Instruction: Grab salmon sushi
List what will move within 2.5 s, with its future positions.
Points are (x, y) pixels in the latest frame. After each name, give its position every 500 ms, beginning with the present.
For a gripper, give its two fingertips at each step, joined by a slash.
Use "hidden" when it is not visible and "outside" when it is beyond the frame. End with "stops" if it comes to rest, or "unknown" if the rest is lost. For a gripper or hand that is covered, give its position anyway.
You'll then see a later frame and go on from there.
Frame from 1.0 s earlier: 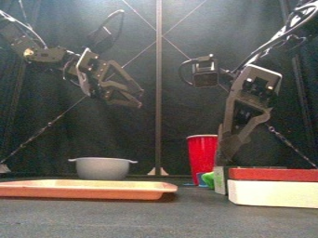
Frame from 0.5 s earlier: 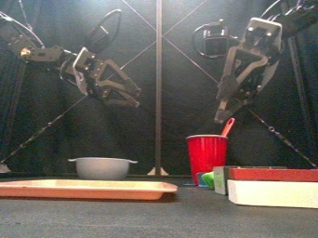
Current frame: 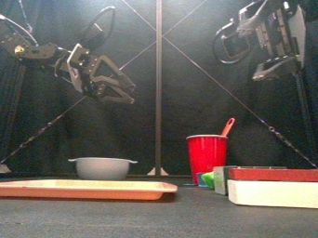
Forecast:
right gripper: (241, 34)/(254, 79) (272, 52)/(290, 99) (291, 98)/(284, 131) (300, 151)/(282, 162) (303, 185)/(283, 179) (306, 202)/(285, 187)

